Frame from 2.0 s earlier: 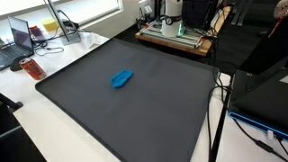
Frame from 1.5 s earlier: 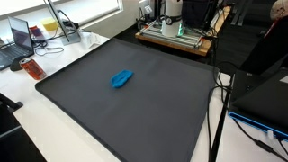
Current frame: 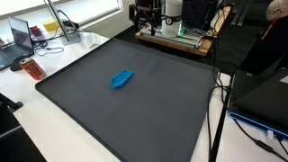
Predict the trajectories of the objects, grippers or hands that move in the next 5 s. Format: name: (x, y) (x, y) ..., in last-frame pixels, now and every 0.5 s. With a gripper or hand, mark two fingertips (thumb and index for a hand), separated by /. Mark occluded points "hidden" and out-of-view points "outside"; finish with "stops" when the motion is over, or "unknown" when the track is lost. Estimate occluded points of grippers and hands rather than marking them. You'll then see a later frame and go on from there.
gripper: (137, 31)/(152, 36) (131, 42)/(145, 50) (126, 49)/(138, 58) (126, 52)/(138, 62) (128, 54)/(139, 65) (129, 57)/(139, 69) (122, 56)/(133, 71) (114, 65)/(126, 79) (108, 70)/(121, 83) (104, 72)/(117, 84) (98, 74)/(110, 83)

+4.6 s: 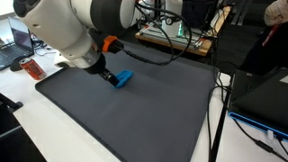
white VR controller: hidden (283, 25) (270, 14) (253, 3) hidden hidden hidden hidden hidden hidden hidden
human hand: outside (280, 20)/(274, 35) (265, 10)/(267, 26) (251, 2)/(253, 11) outside outside outside outside outside outside outside
gripper: (103, 73)/(115, 84) (97, 74)/(109, 83) (98, 79)/(108, 85) (100, 79)/(109, 82) (104, 73)/(113, 74) (111, 68)/(120, 66) (114, 62)/(124, 61) (118, 57)/(129, 57) (123, 52)/(135, 54) (129, 52)/(141, 55) (129, 52)/(141, 55)

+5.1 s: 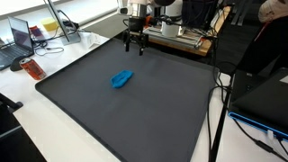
human hand: outside outside outside outside outside (286, 17)/(282, 29) (282, 20)/(275, 34) (280, 22)/(274, 37) (283, 23)/(277, 38) (285, 24)/(280, 38) (286, 22)/(283, 35)
gripper: (128, 52)/(141, 55) (122, 52)/(135, 56) (119, 43)/(133, 48) (121, 41)/(138, 47) (115, 56)/(130, 62) (116, 68)/(129, 74) (114, 73)/(127, 79) (112, 75)/(125, 81) (113, 78)/(126, 83) (114, 80)/(126, 85) (116, 81)/(123, 84)

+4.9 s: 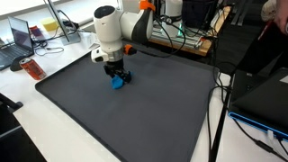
blue sock: (121, 79) (121, 78) (118, 66) (119, 38) (124, 10) (130, 24) (143, 73) (145, 91) (146, 92) stops
gripper: (115, 81)/(124, 85) (118, 80)/(121, 81) (117, 72)/(117, 72) (116, 46)/(116, 46) (121, 18)/(121, 18) (118, 3)/(119, 3) outside/(122, 4) outside/(126, 4) (109, 6)/(131, 11) (116, 22)/(132, 34) (141, 32)/(156, 47)

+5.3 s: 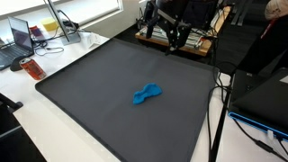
gripper: (148, 38)/(166, 54) (149, 40)/(166, 56) (157, 56)/(174, 71) (158, 68)/(172, 84) (158, 72)/(171, 88) (160, 73)/(172, 88) (158, 75)/(169, 89) (155, 73)/(166, 87) (153, 69)/(165, 82) (141, 65)/(154, 79) (133, 65)/(145, 80)

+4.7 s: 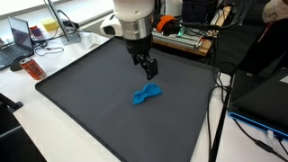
white VR controller: hidden hidden (282, 40) (269, 34) (256, 27) (248, 19) (241, 10) (237, 6) hidden hidden hidden
human hand: outside outside (281, 33)/(273, 50) (268, 27)/(261, 40) (256, 21)/(249, 31) (248, 13)/(243, 24) (241, 5)/(238, 17) (236, 2)/(236, 13) outside outside outside
gripper: (137, 64)/(149, 78) (130, 68)/(141, 83) (126, 76)/(134, 92) (123, 89)/(131, 103) (121, 96)/(126, 110) (122, 98)/(129, 108) (125, 95)/(133, 102) (130, 89)/(137, 93) (134, 84)/(141, 86) (139, 76)/(148, 79) (146, 67)/(156, 73)

